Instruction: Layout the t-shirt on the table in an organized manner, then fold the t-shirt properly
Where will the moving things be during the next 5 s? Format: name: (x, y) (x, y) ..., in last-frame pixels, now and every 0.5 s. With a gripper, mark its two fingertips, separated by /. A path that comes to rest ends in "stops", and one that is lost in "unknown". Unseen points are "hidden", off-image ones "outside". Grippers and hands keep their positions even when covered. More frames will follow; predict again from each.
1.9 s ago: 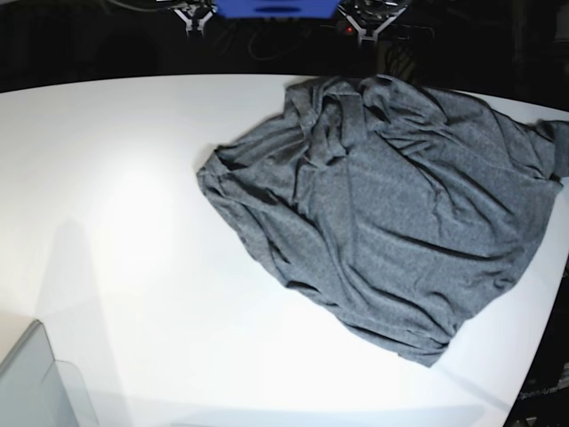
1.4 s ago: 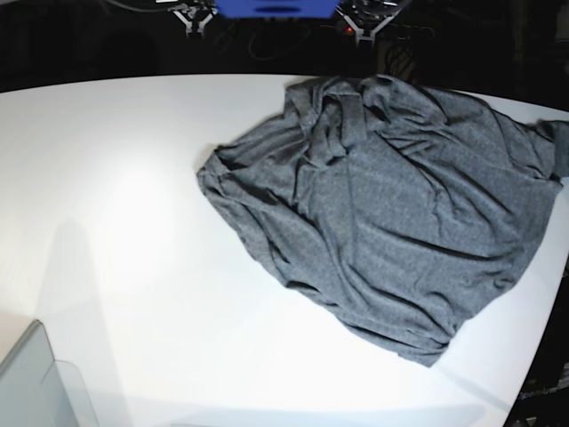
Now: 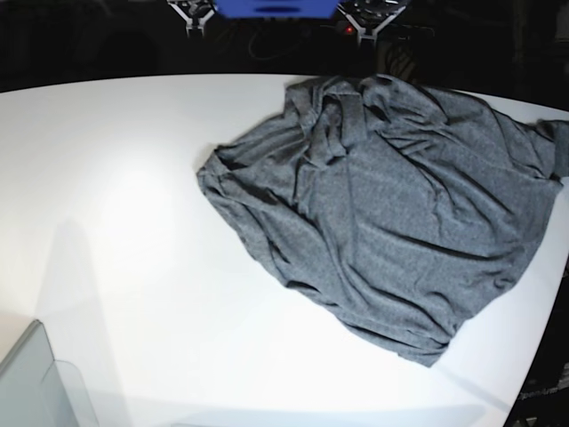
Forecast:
grey long-sleeved t-shirt: (391, 206) (391, 206) (391, 206) (391, 206) (391, 206) (389, 206) (377, 203) (365, 202) (354, 207) (343, 212) (336, 214)
robot's left gripper: (357, 5)/(357, 5) outside (387, 21)/(387, 21) (383, 50)/(383, 50) (421, 128)/(399, 124) (489, 193)/(470, 194) (511, 175)/(493, 179) (528, 168)/(511, 173) (527, 167)/(511, 173) (526, 165)/(510, 170) (518, 170)/(502, 176)
robot's right gripper: outside outside (123, 56)/(122, 56) (178, 103)/(175, 103) (241, 156)/(212, 167) (237, 162)/(210, 170) (200, 159)/(197, 159) (132, 211)/(130, 211) (115, 279)/(112, 279) (119, 263)/(104, 262) (177, 214)/(155, 217)

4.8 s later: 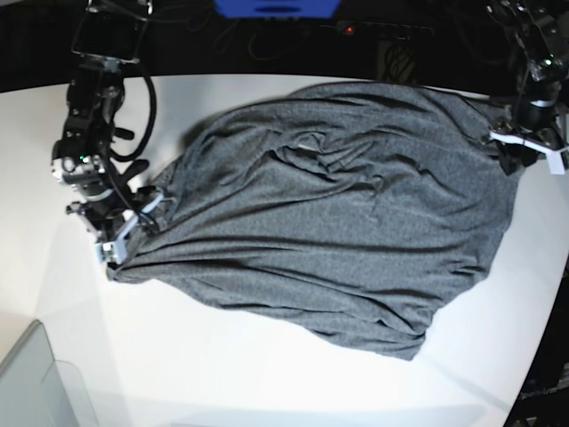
grey long-sleeved t-shirt: (336, 214) (336, 214) (332, 213) (300, 201) (293, 197) (293, 197) (293, 197) (293, 197) (293, 197) (291, 197) (287, 194)
robot's left gripper: (521, 165)/(505, 171) (518, 169)/(502, 175) (512, 168)/(496, 175) (490, 177)/(474, 184) (480, 178)/(463, 184) (494, 211)/(463, 220) (456, 255)/(427, 264) (425, 296)/(394, 300) (424, 298)/(394, 304) (409, 301)/(407, 302) (351, 299)/(349, 297)
robot's right gripper: (149, 234)/(127, 236) (184, 203)/(163, 207) (132, 201)/(130, 201) (77, 170)/(76, 170) (77, 163)/(73, 162) (71, 175)/(51, 172) (138, 187)/(116, 190) (154, 183)/(133, 187) (157, 179)/(136, 183) stops

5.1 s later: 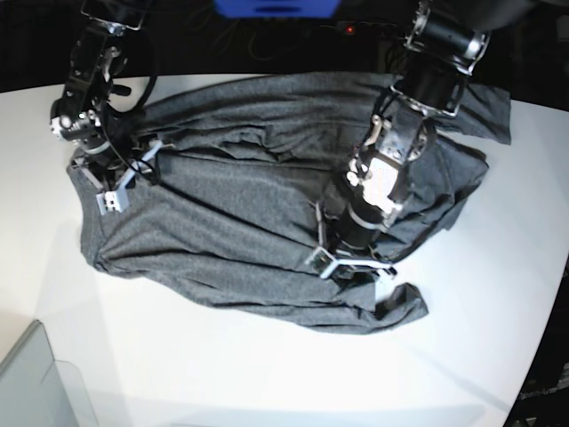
grey long-sleeved t-shirt: (286, 194) (285, 193) (285, 193) (285, 193) (286, 194) (287, 195) (288, 196) (291, 195) (294, 195) stops
robot's left gripper: (332, 270)/(330, 268) (330, 262)/(307, 236) (385, 284)/(355, 270) (384, 272)/(353, 268) (376, 275)/(345, 272) (353, 282)/(346, 282) (387, 316)/(385, 315) (460, 289)/(458, 290) (491, 293)/(488, 293) (499, 301)/(480, 308) (492, 296)/(467, 303)
robot's right gripper: (158, 178)/(136, 181) (158, 175)/(137, 179) (159, 175)/(137, 179) (159, 173)/(138, 177) (159, 174)/(138, 177) (159, 175)/(138, 178) (158, 174)/(137, 177) (158, 174)/(137, 177) (170, 175)/(149, 180) (166, 176)/(144, 181) (184, 211)/(162, 218)

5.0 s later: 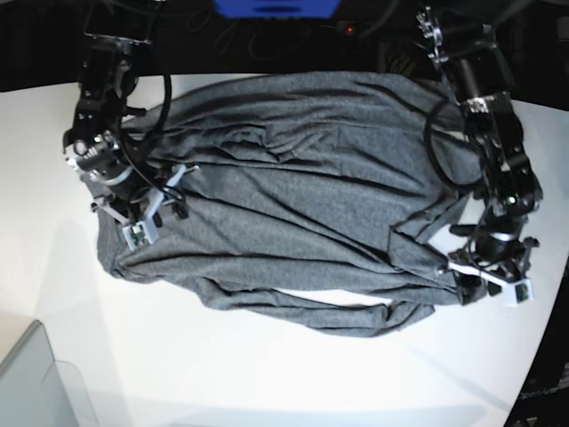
grey long-sleeved t-shirt: (298, 194) (304, 196) (303, 200) (300, 202) (310, 192) (310, 191) (308, 189) (306, 189) stops
robot's left gripper: (492, 296)/(467, 303) (446, 212)/(423, 218) (494, 183)/(472, 192) (497, 213)/(478, 224) (456, 207)/(437, 217) (479, 173)/(460, 181) (489, 194)/(468, 203) (452, 212)/(433, 222) (463, 269)/(443, 279) (423, 302)/(401, 309) (416, 293)/(394, 298)
robot's right gripper: (184, 211)/(162, 218) (205, 206)/(184, 214) (195, 212)/(175, 219) (194, 251)/(172, 259) (235, 282)/(215, 289) (192, 271)/(173, 274) (170, 266)/(150, 267) (174, 258)/(154, 260) (153, 282)/(135, 281) (149, 294)/(130, 294) (142, 298)/(121, 301)

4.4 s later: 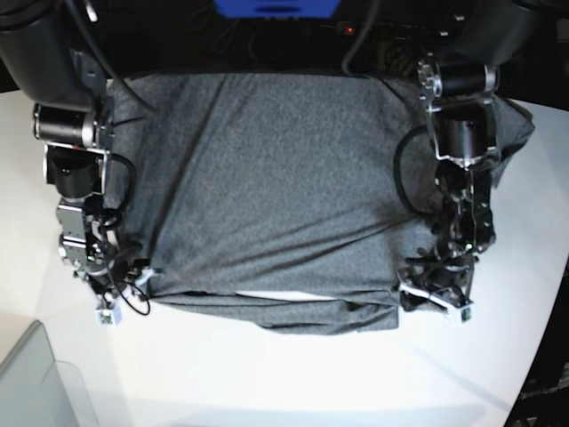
robot's left gripper: (427, 296)/(405, 303) (412, 294)/(390, 298) (426, 291)/(404, 296) (425, 293)/(403, 298) (414, 342)/(389, 344) (389, 325)/(366, 330) (397, 295)/(375, 300) (408, 279)/(387, 284) (410, 252)/(386, 252) (405, 303)/(383, 310) (400, 302)/(379, 311)
robot's right gripper: (146, 293)/(127, 293) (142, 306)/(122, 308) (176, 253)/(155, 256) (157, 288)/(138, 288) (156, 300)/(137, 299) (156, 297)/(137, 296) (156, 288)/(137, 288) (151, 253)/(131, 256) (154, 240)/(134, 243) (159, 240)/(139, 244) (160, 243)/(140, 246)

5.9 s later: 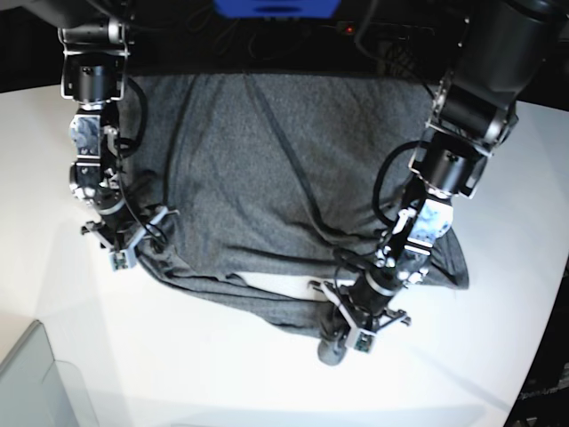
robot's left gripper: (334, 337)/(332, 336) (387, 320)/(386, 320) (404, 329)/(402, 329) (419, 327)/(386, 317) (433, 310)/(400, 305) (403, 298)/(372, 291) (418, 303)/(386, 303) (415, 305)/(386, 305) (419, 305)/(419, 305) (470, 305)/(470, 305) (508, 341)/(489, 342)

